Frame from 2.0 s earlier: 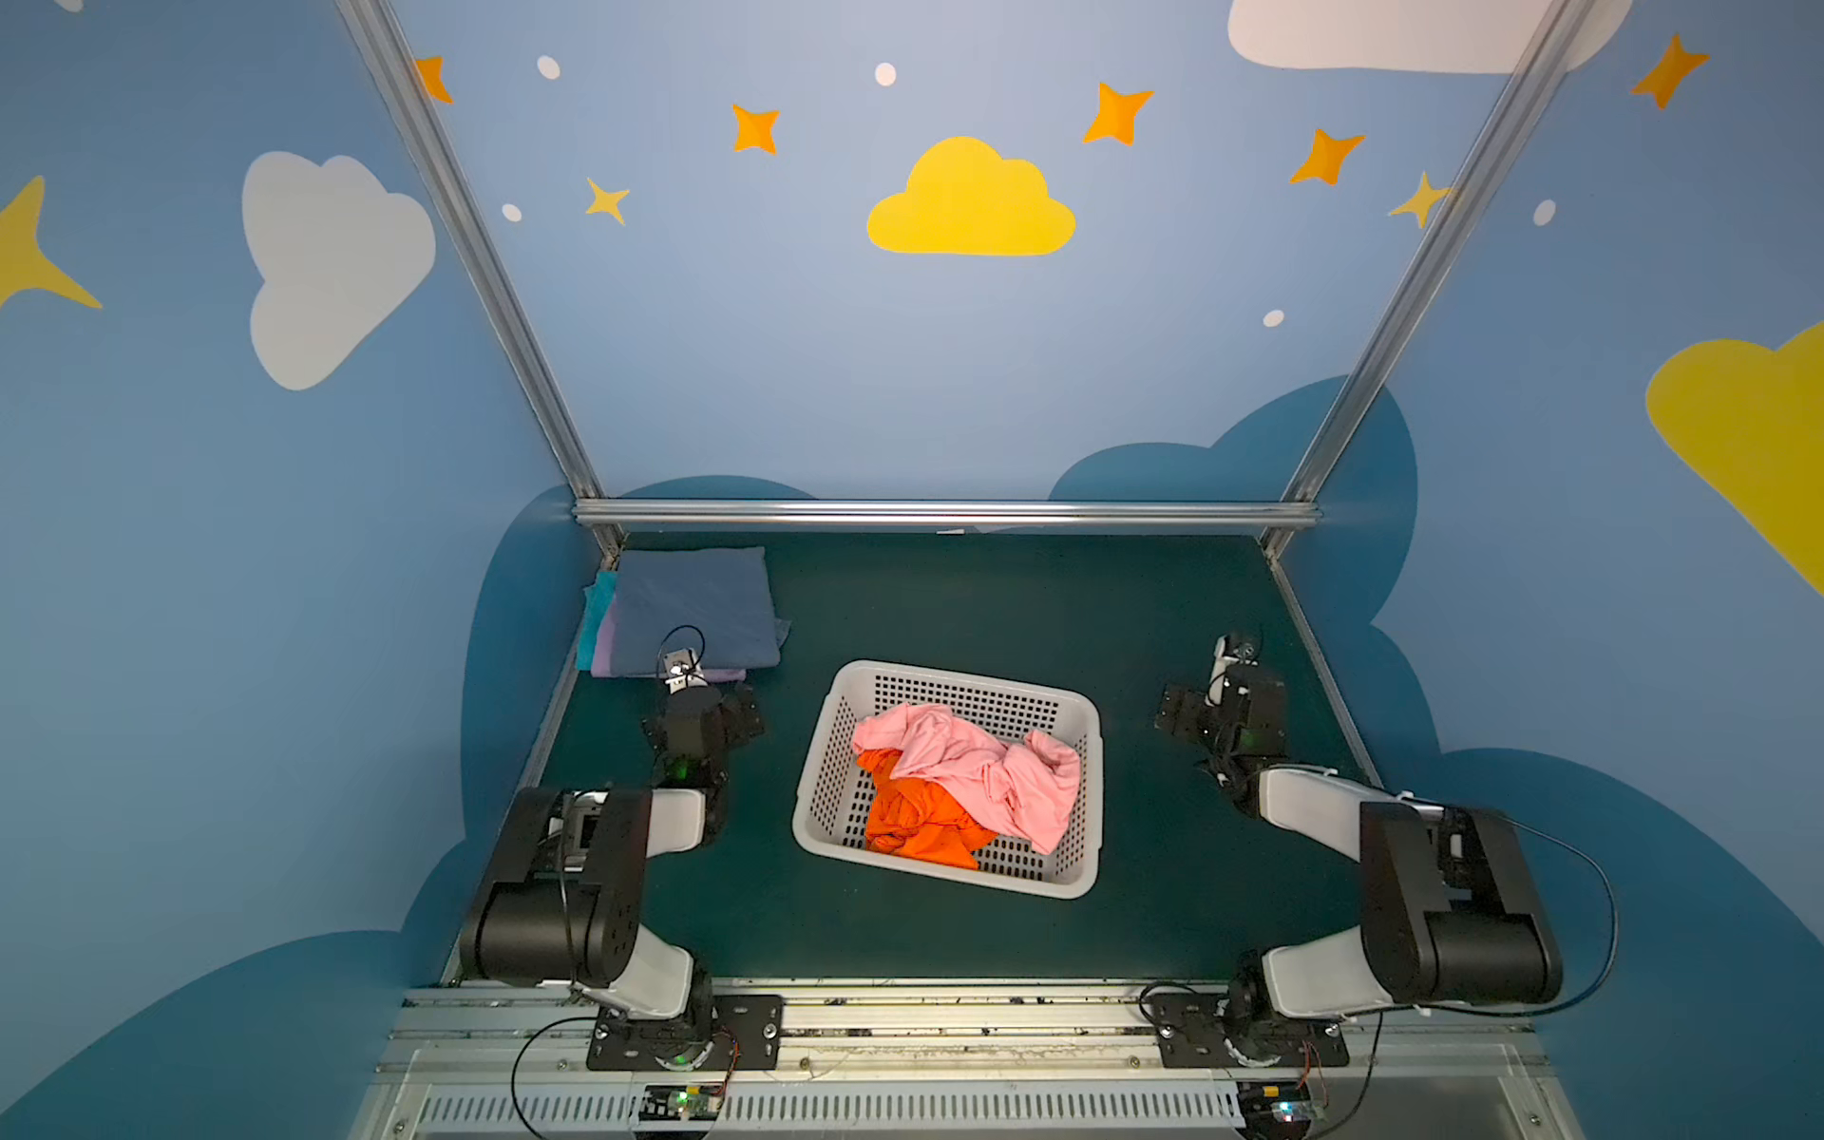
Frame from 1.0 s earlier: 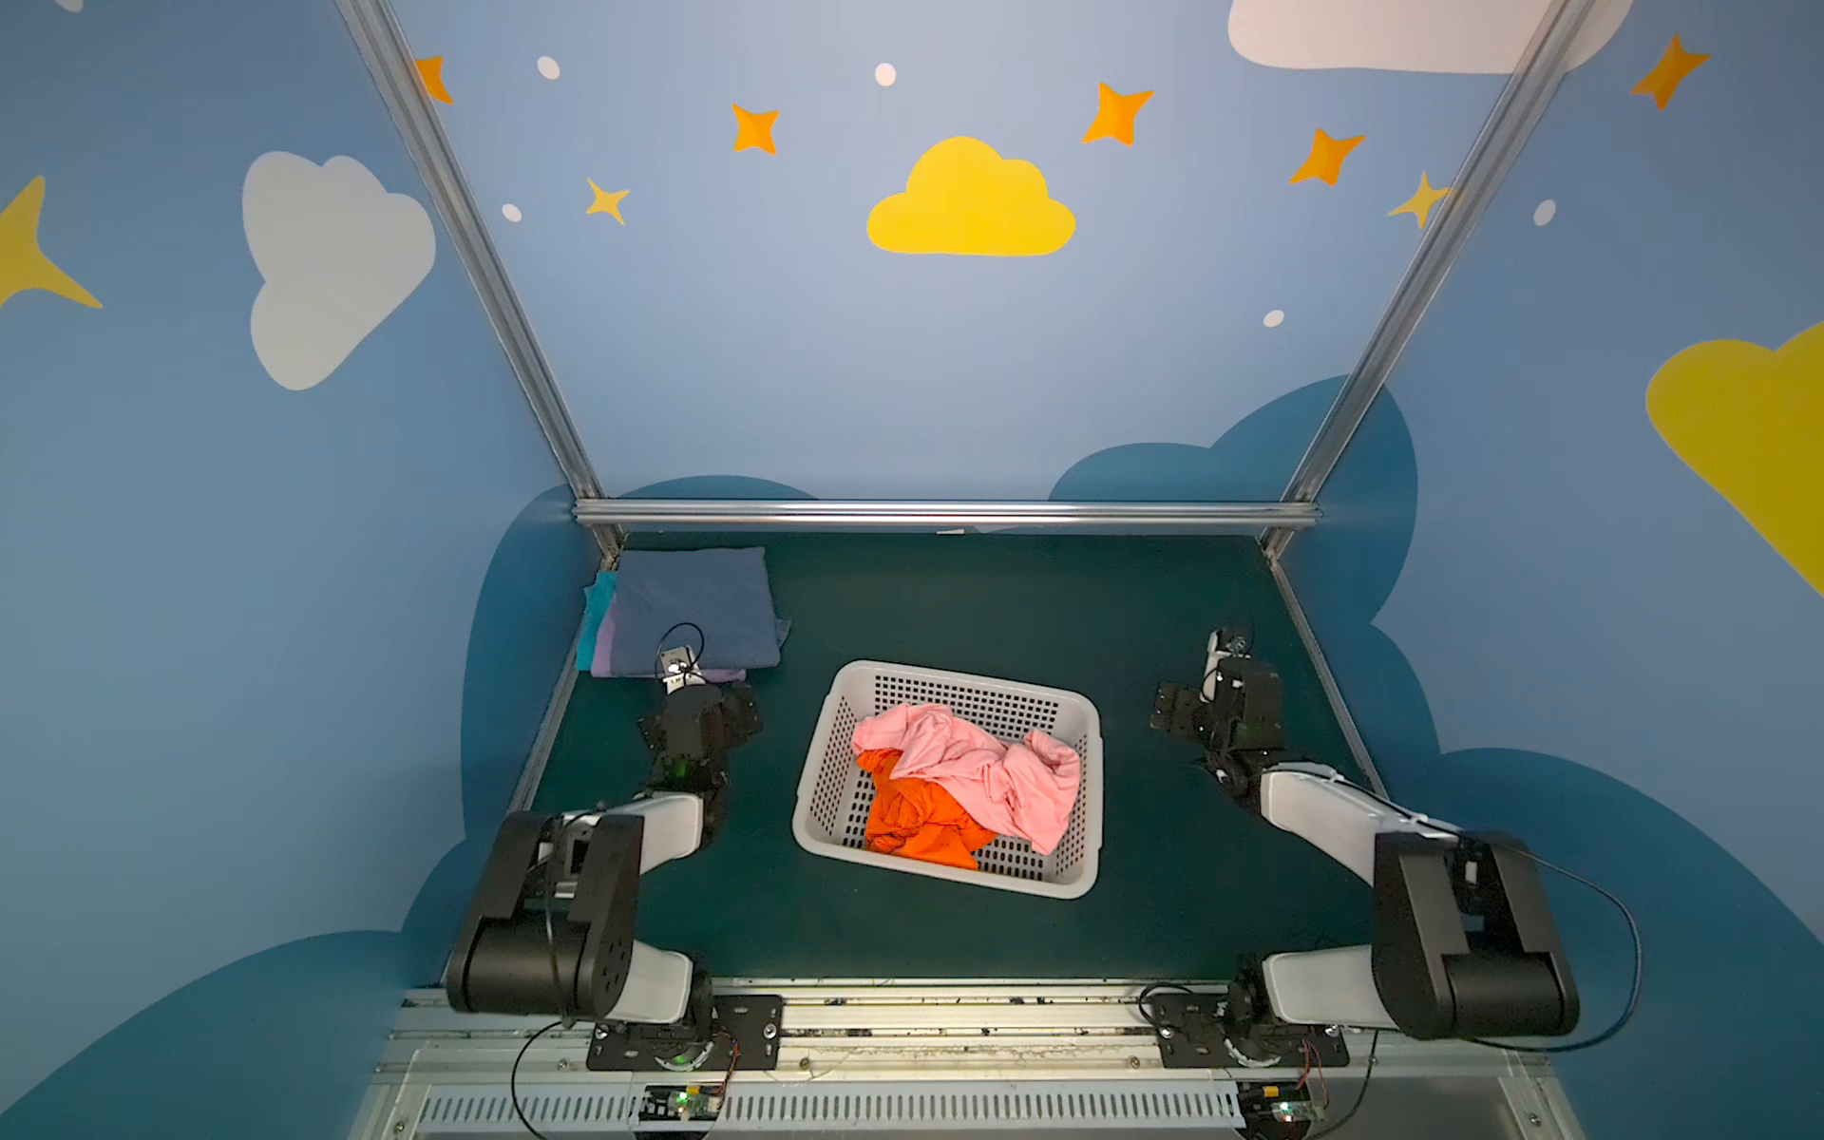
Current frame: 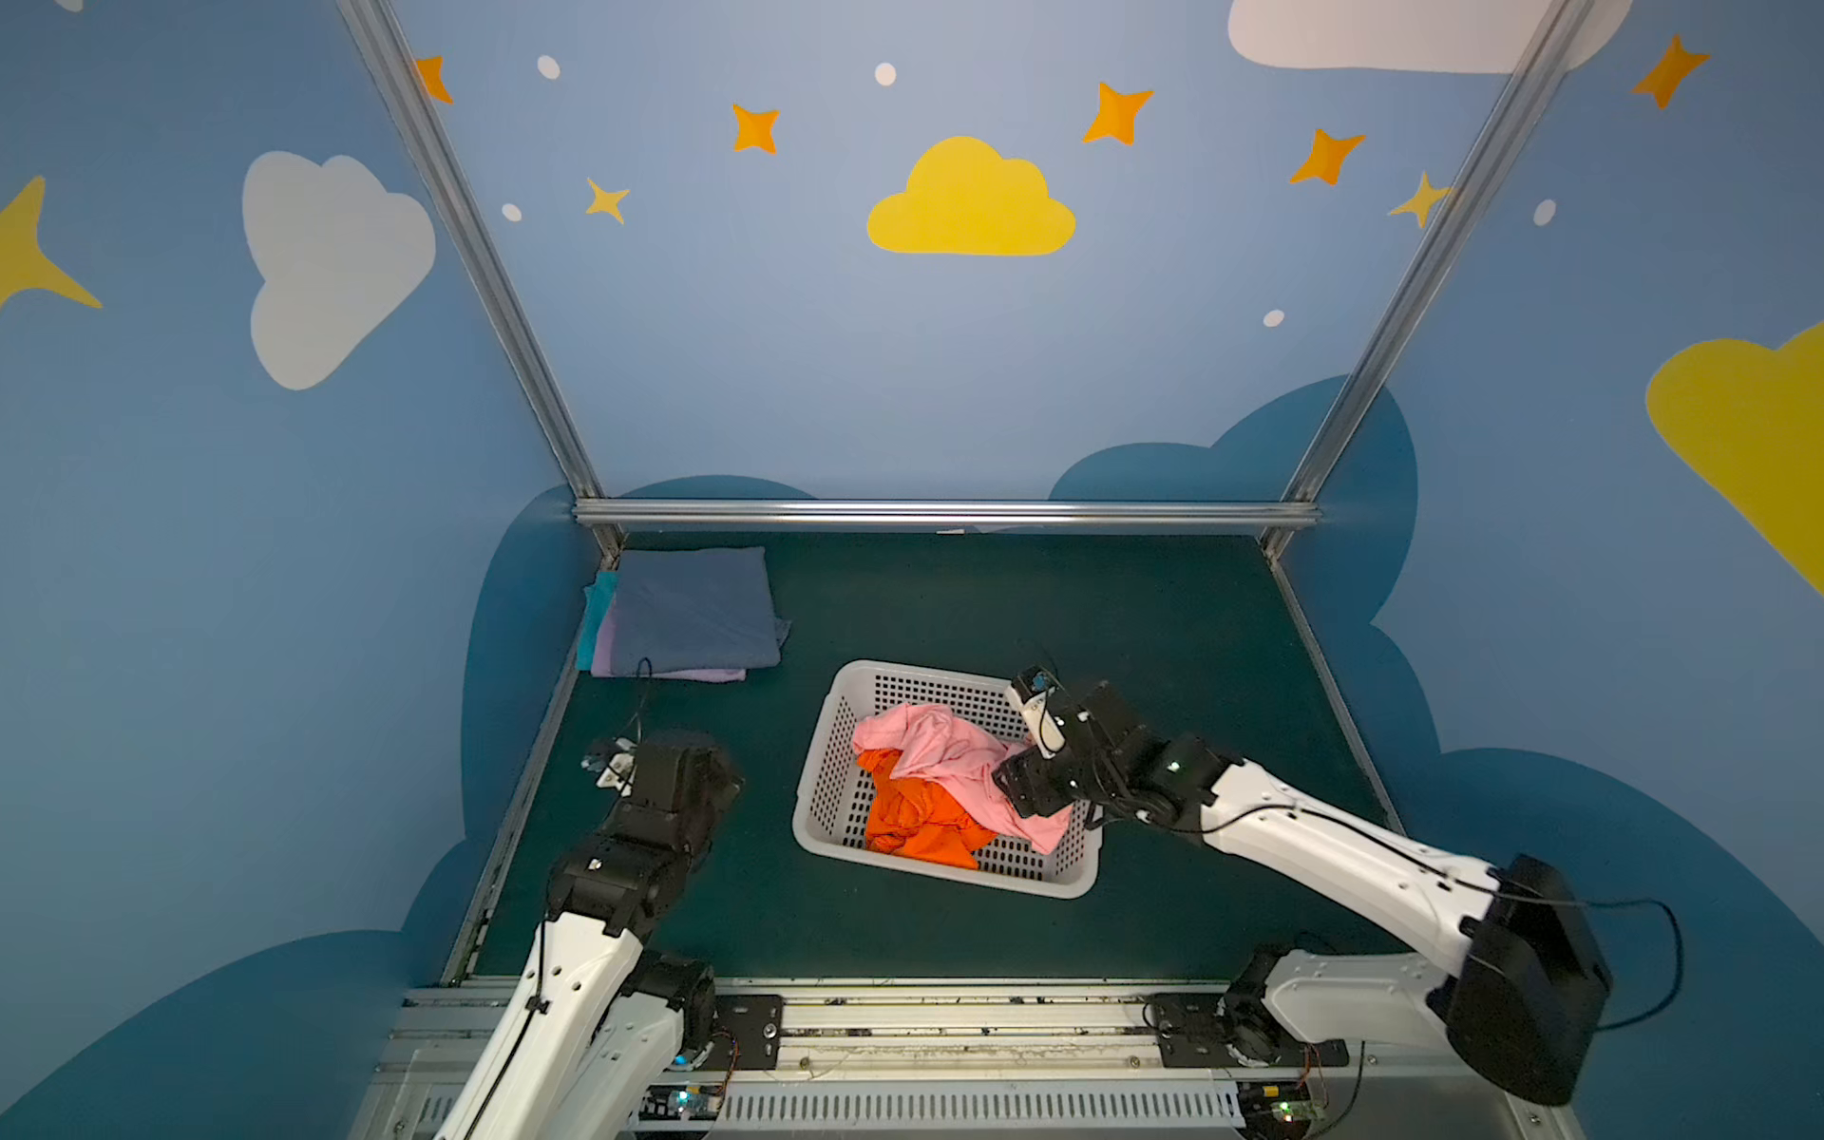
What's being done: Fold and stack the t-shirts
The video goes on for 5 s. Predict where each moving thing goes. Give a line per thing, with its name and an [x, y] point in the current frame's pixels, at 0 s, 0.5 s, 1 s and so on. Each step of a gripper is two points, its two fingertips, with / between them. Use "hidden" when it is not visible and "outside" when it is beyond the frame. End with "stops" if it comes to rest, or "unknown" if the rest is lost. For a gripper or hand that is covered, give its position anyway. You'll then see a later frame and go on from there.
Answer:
pink t-shirt: [977, 769] [975, 734] [1000, 635] [960, 656] [837, 785] [812, 832] stops
white laundry basket: [949, 775] [984, 755] [1078, 702] [1125, 673] [1119, 675] [1112, 675] [1112, 675] [1106, 652] stops
orange t-shirt: [923, 807] [951, 787] [1038, 723] [1084, 698] [1078, 696] [1075, 693] [1075, 693] [1081, 681] stops
left gripper: [693, 795]/[738, 775] [830, 805]/[848, 777] [930, 745]/[943, 726] [868, 737]/[891, 698] [767, 793]/[805, 748] [836, 776]/[881, 732] [958, 767]/[995, 730] [1085, 784]/[1129, 736] [1084, 767]/[1132, 726] [955, 754]/[997, 717] [861, 763]/[901, 723]
right gripper: [1000, 775]/[1037, 812] [994, 724]/[1007, 733] [1015, 555]/[1021, 566] [971, 553]/[977, 564] [907, 677]/[918, 699] [1073, 707]/[1093, 748] [1149, 721]/[1169, 755] [1178, 663]/[1193, 683] [1179, 614]/[1189, 628] [1077, 612]/[1098, 634] [999, 618]/[1019, 636]

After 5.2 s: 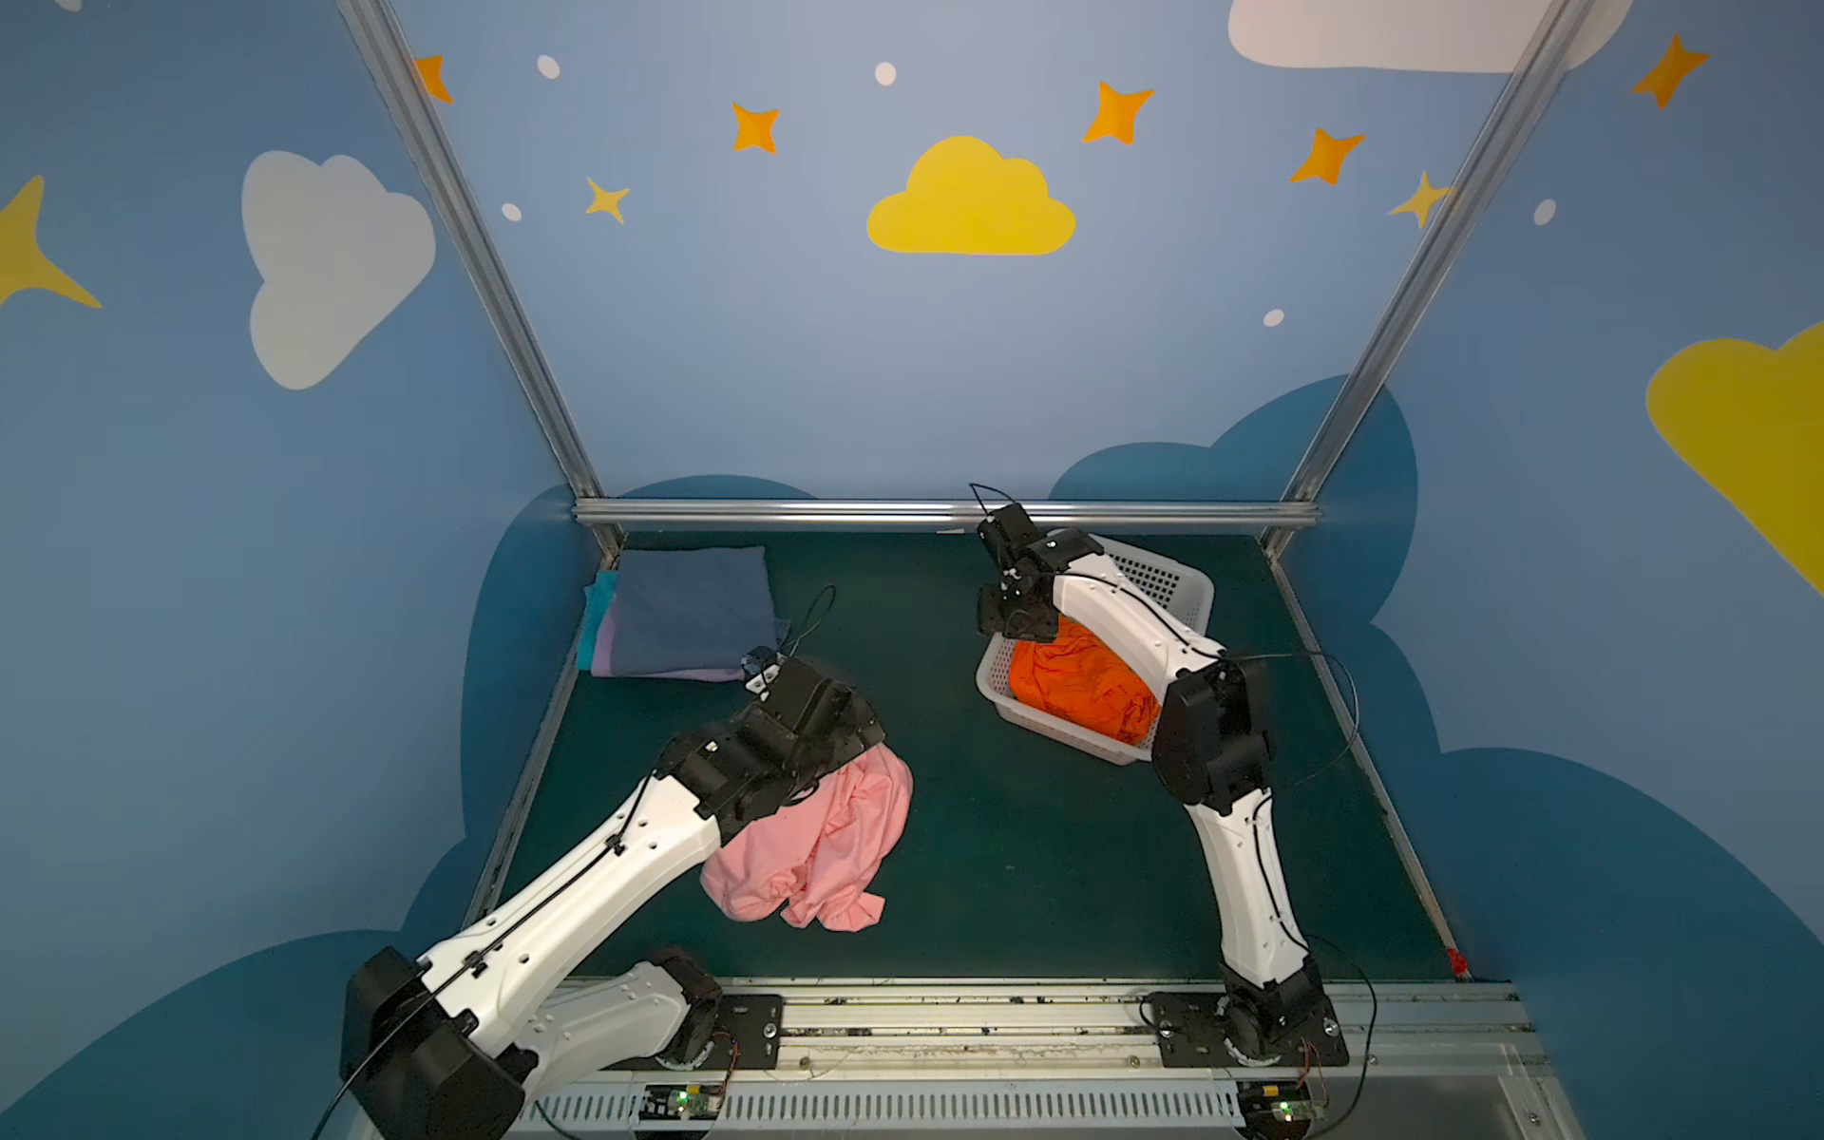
pink t-shirt: [812, 832] [812, 832] [812, 832] [812, 832] [812, 832] [812, 832] [812, 832] [817, 836] [845, 823] [884, 797] [875, 801]
white laundry basket: [1097, 647] [1166, 630] [1220, 613] [1256, 600] [1272, 598] stops
orange t-shirt: [1089, 684] [1154, 667] [1220, 647] [1252, 633] [1265, 630] stops
left gripper: [841, 767]/[881, 727] [821, 772]/[863, 732] [841, 767]/[881, 727] [858, 759]/[899, 717] [864, 756]/[907, 715] [841, 771]/[883, 730] [809, 850]/[855, 816] [861, 856]/[889, 836] [857, 813]/[870, 802] [784, 786]/[796, 775] [796, 825]/[841, 797]
right gripper: [992, 621]/[1006, 633] [1060, 636]/[1075, 641] [1126, 624]/[1140, 630] [1159, 610]/[1174, 616] [1173, 605]/[1191, 612] [1156, 587]/[1191, 601] [1093, 672]/[1135, 702] [1085, 766]/[1120, 808] [1095, 776]/[1126, 822] [1087, 763]/[1116, 809] [1046, 769]/[1076, 811]

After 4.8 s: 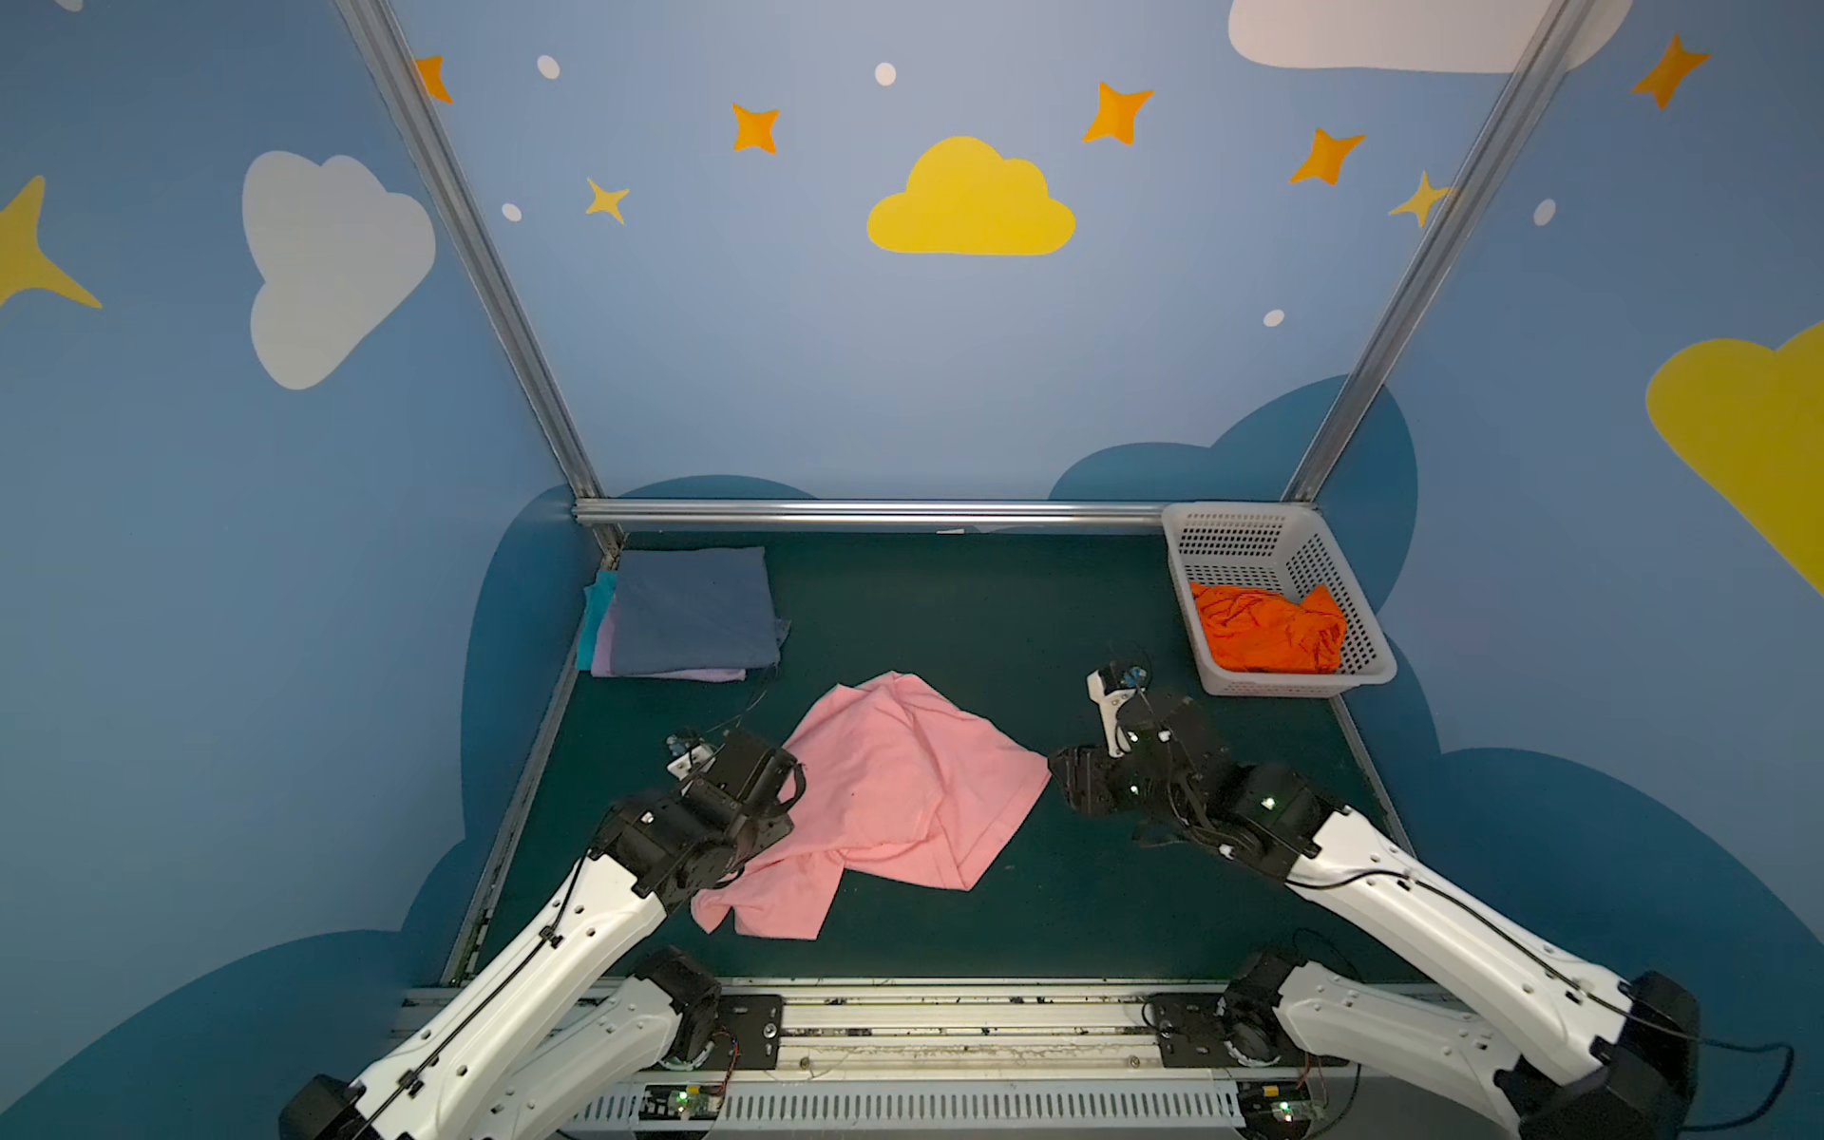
left gripper: [747, 849]/[789, 824] [854, 811]/[907, 793] [870, 809]/[925, 806] [786, 809]/[817, 803] [727, 812]/[743, 802] [812, 835]/[863, 812] [861, 824]/[929, 824] [835, 804]/[901, 801] [849, 819]/[911, 812] [843, 829]/[902, 831] [818, 808]/[860, 807]
right gripper: [1063, 767]/[1091, 809] [1044, 765]/[1073, 809] [1037, 762]/[1060, 801] [993, 771]/[1011, 795] [956, 778]/[973, 790] [989, 758]/[1026, 772] [1026, 769]/[1077, 781] [1026, 767]/[1077, 781] [1006, 758]/[1052, 767] stops

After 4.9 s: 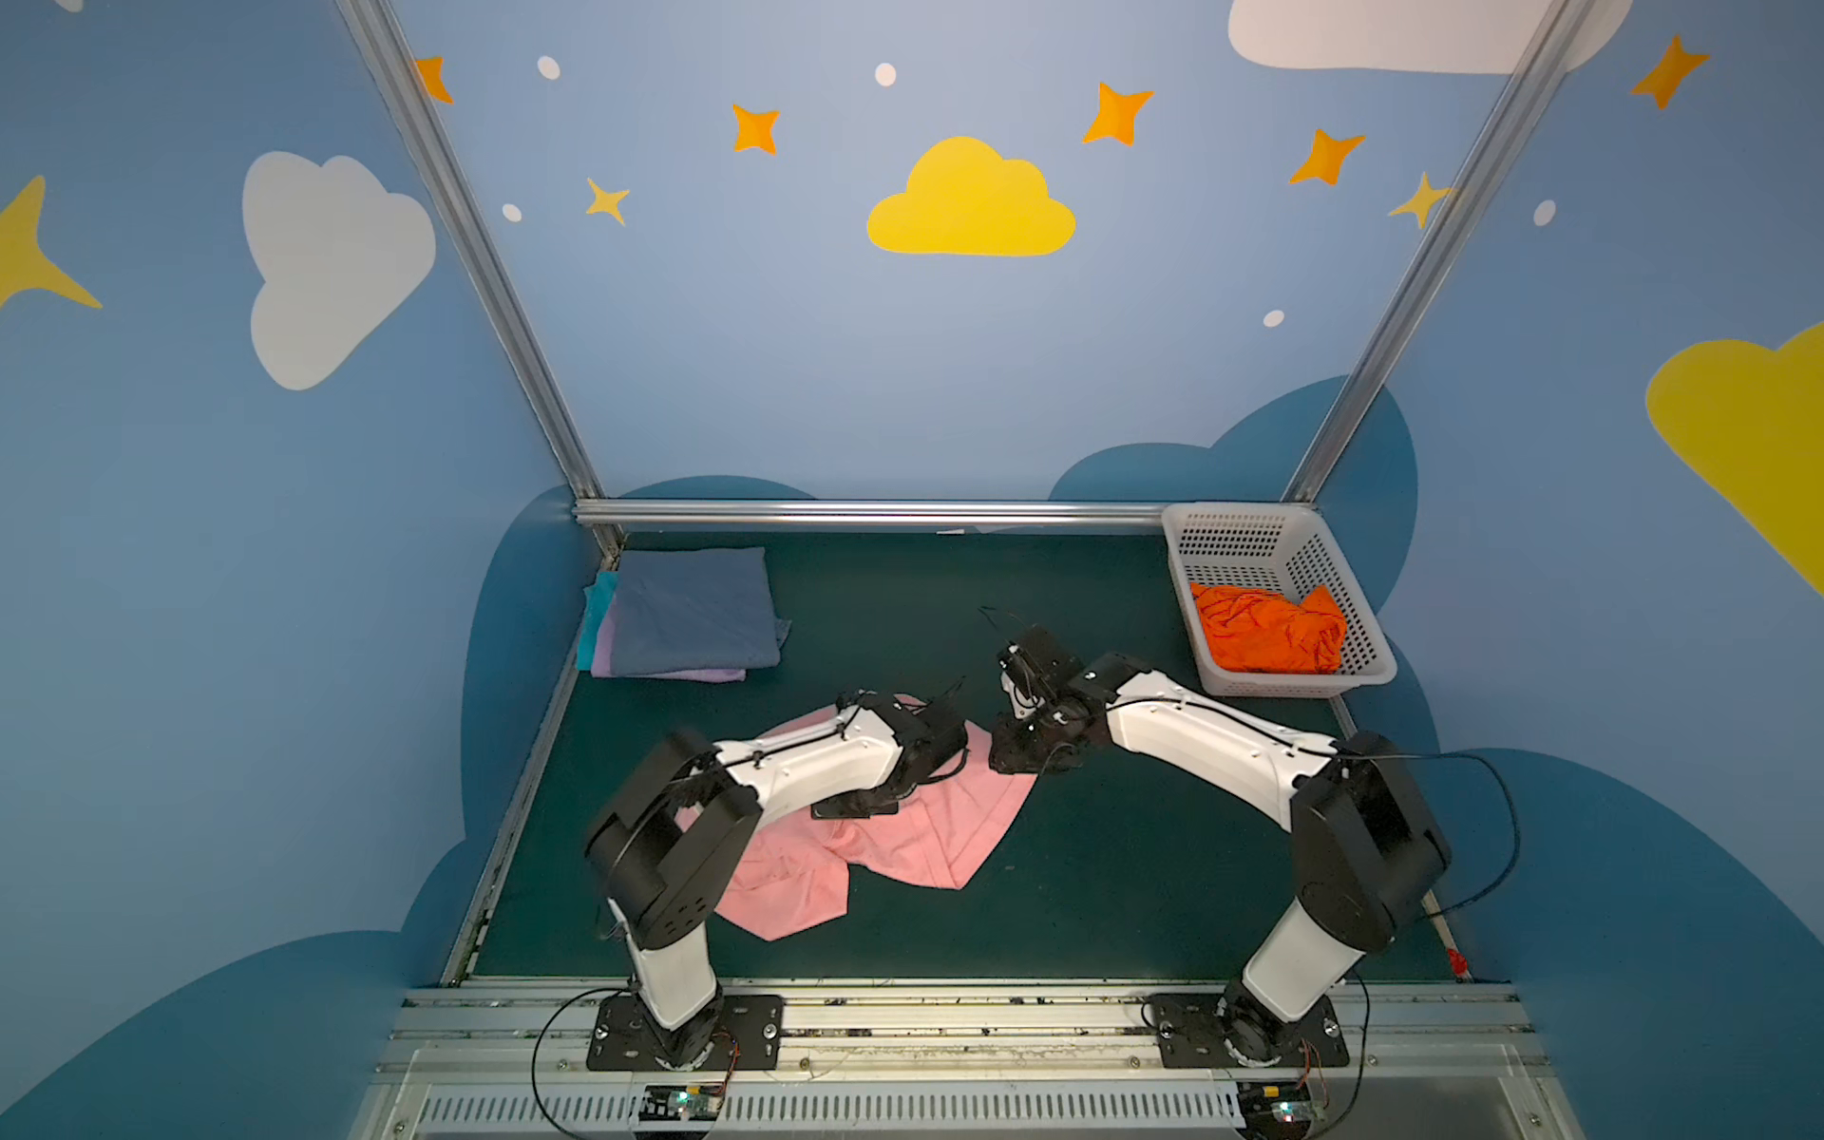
pink t-shirt: [855, 807] [849, 810] [844, 812] [842, 790] [861, 678] [974, 653] [995, 686] [970, 703] [981, 713] [991, 729] [994, 745]
left gripper: [826, 815]/[872, 815] [782, 782]/[810, 777] [746, 753]/[760, 745] [729, 712]/[742, 704] [680, 584]/[690, 576] [644, 526]/[654, 518] [617, 516]/[630, 510] [627, 504]/[641, 499] [699, 510]/[713, 504] [829, 545]/[841, 539] [868, 589]/[880, 582]
right gripper: [992, 761]/[1040, 769] [1009, 750]/[1061, 757] [1022, 745]/[1071, 750] [1044, 729]/[1058, 733] [1151, 583]/[1159, 592] [1324, 528]/[1331, 536] [1436, 540]/[1447, 544] [1406, 556]/[1416, 561] [1313, 568]/[1322, 577] [1198, 578]/[1206, 586] [1158, 598]/[1167, 607]

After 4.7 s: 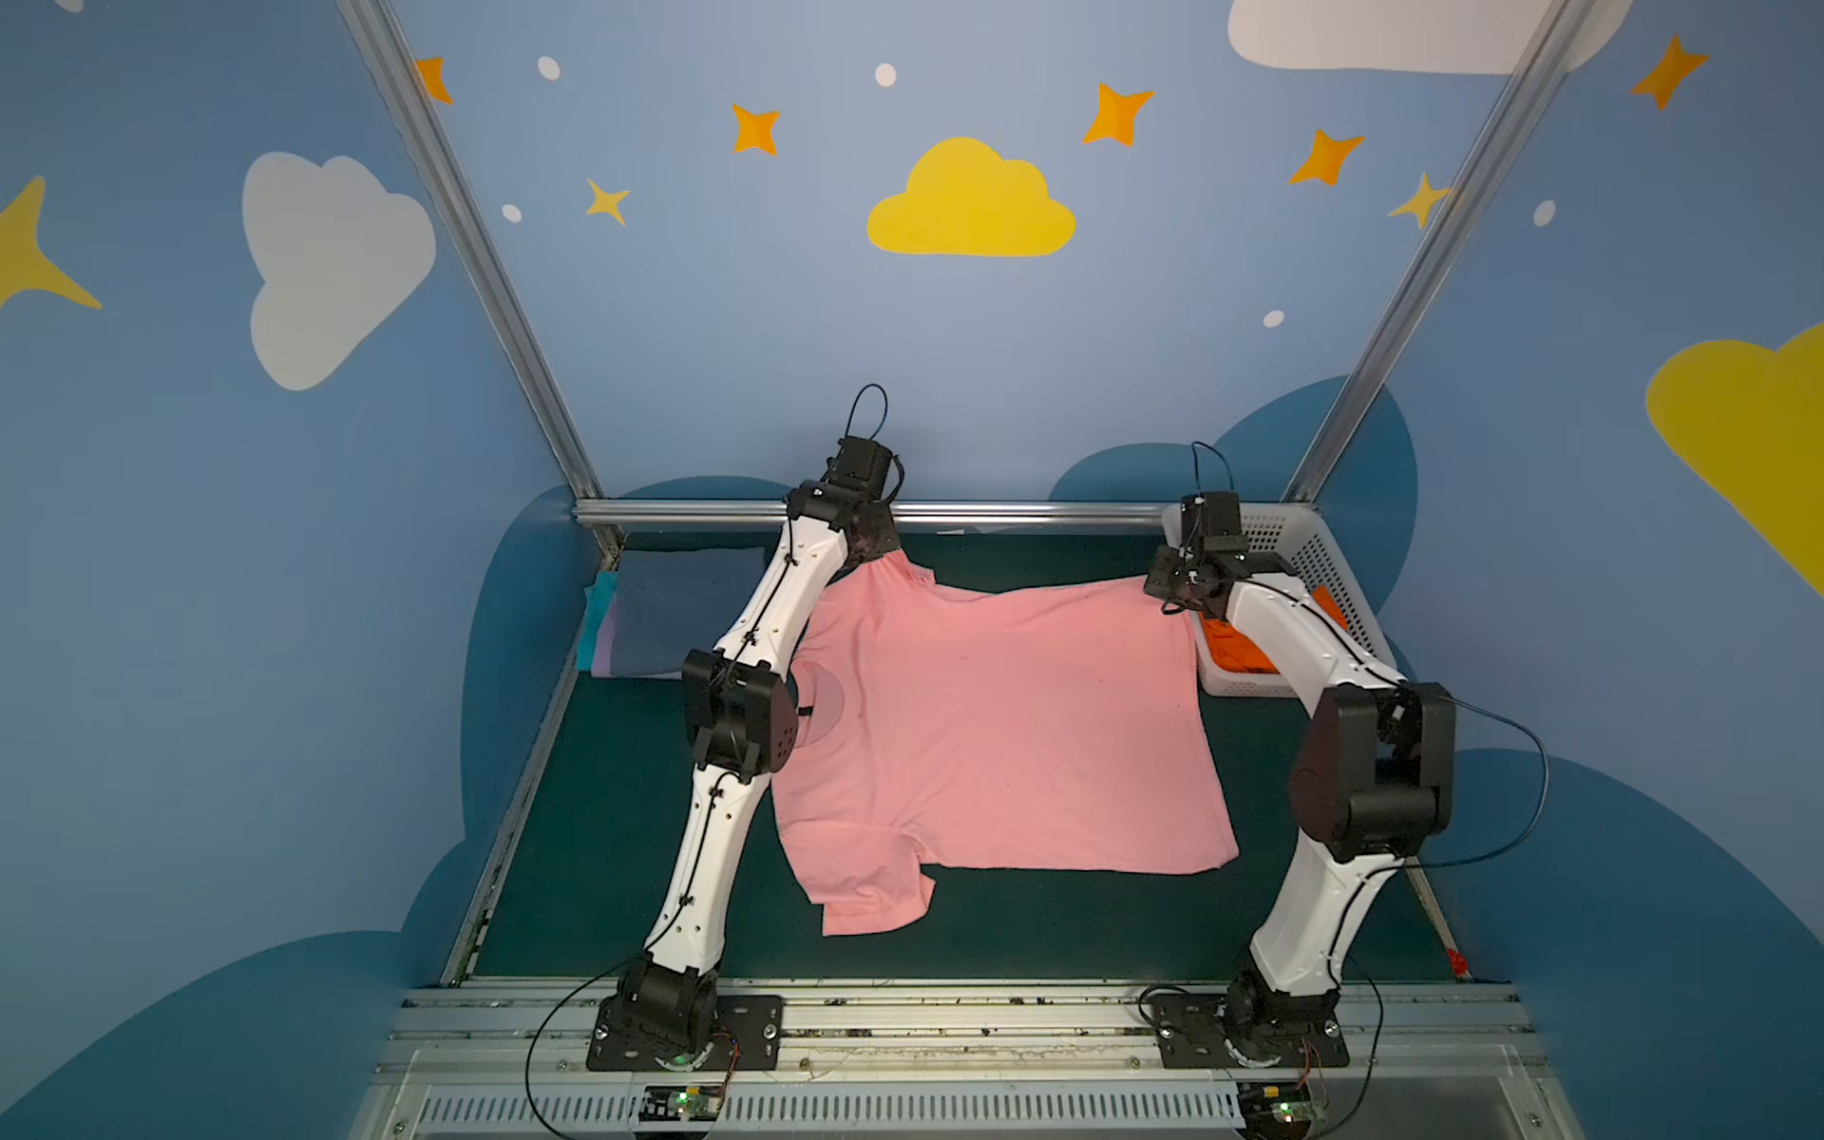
pink t-shirt: [995, 735] [993, 751] [992, 766] [992, 769] [989, 771] [984, 775] [963, 796] stops
left gripper: [881, 559]/[892, 553] [860, 609]/[871, 602] [839, 660]/[851, 651] [798, 711]/[841, 688] [778, 752]/[825, 732] [773, 781]/[812, 766] [742, 794]/[784, 774] [758, 701]/[809, 671] [767, 712]/[818, 685] [758, 711]/[806, 681] [747, 717]/[796, 685]
right gripper: [1151, 581]/[1160, 590] [1162, 610]/[1172, 618] [1172, 638]/[1183, 647] [1184, 651]/[1217, 675] [1156, 698]/[1200, 724] [1093, 769]/[1143, 786] [1072, 747]/[1127, 761] [1028, 658]/[1084, 669] [1026, 661]/[1072, 669] [1048, 682]/[1068, 688] [1080, 719]/[1110, 728]

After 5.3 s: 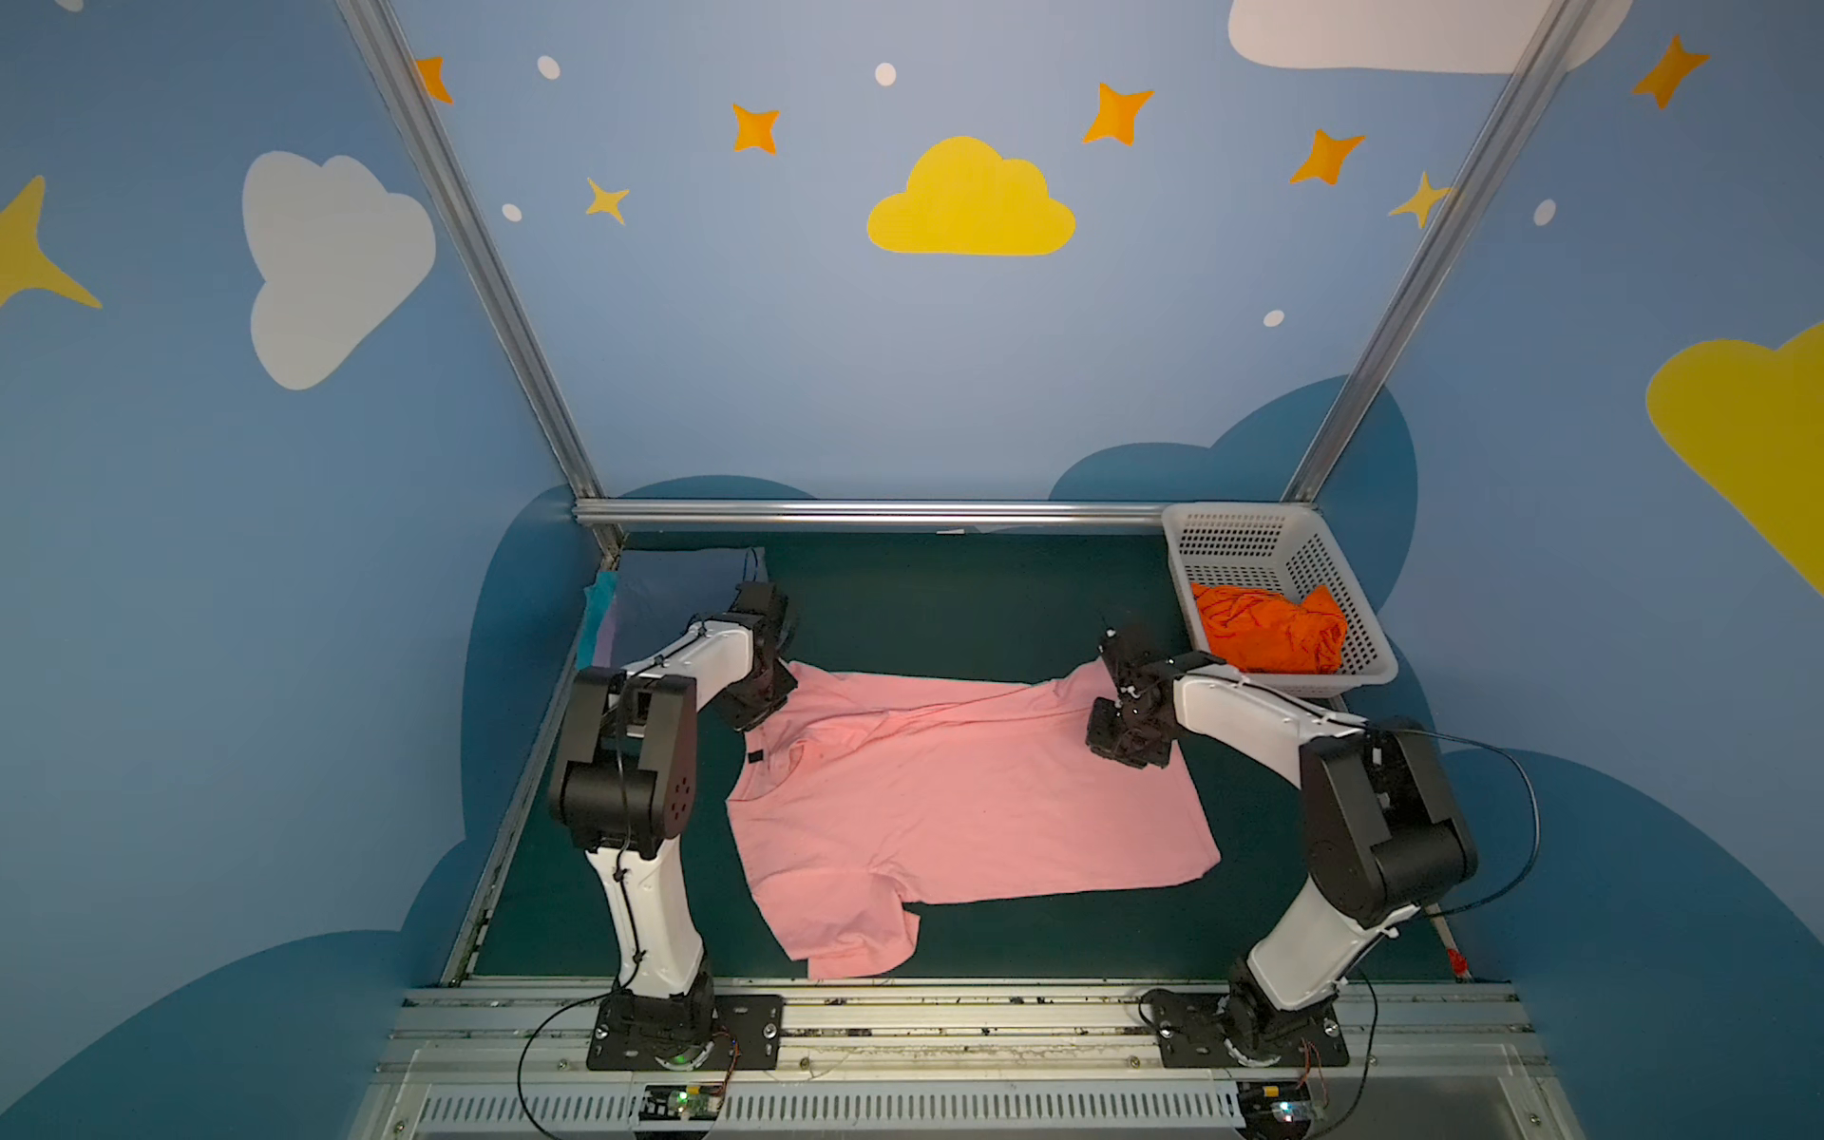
left gripper: [738, 724]/[789, 690] [754, 714]/[803, 685] [769, 705]/[816, 680] [769, 701]/[815, 678] [762, 703]/[805, 681] [768, 712]/[800, 695] [773, 720]/[795, 710] [767, 726]/[784, 717] [737, 735]/[754, 727] [720, 742]/[737, 734] [718, 744]/[735, 735]
right gripper: [1097, 747]/[1143, 761] [1095, 702]/[1136, 715] [1092, 656]/[1129, 668] [1112, 653]/[1138, 663] [1141, 676]/[1156, 685] [1144, 692]/[1165, 705] [1147, 709]/[1174, 725] [1147, 709]/[1167, 720] [1122, 677]/[1136, 685] [1104, 647]/[1120, 654] [1100, 623]/[1132, 634]

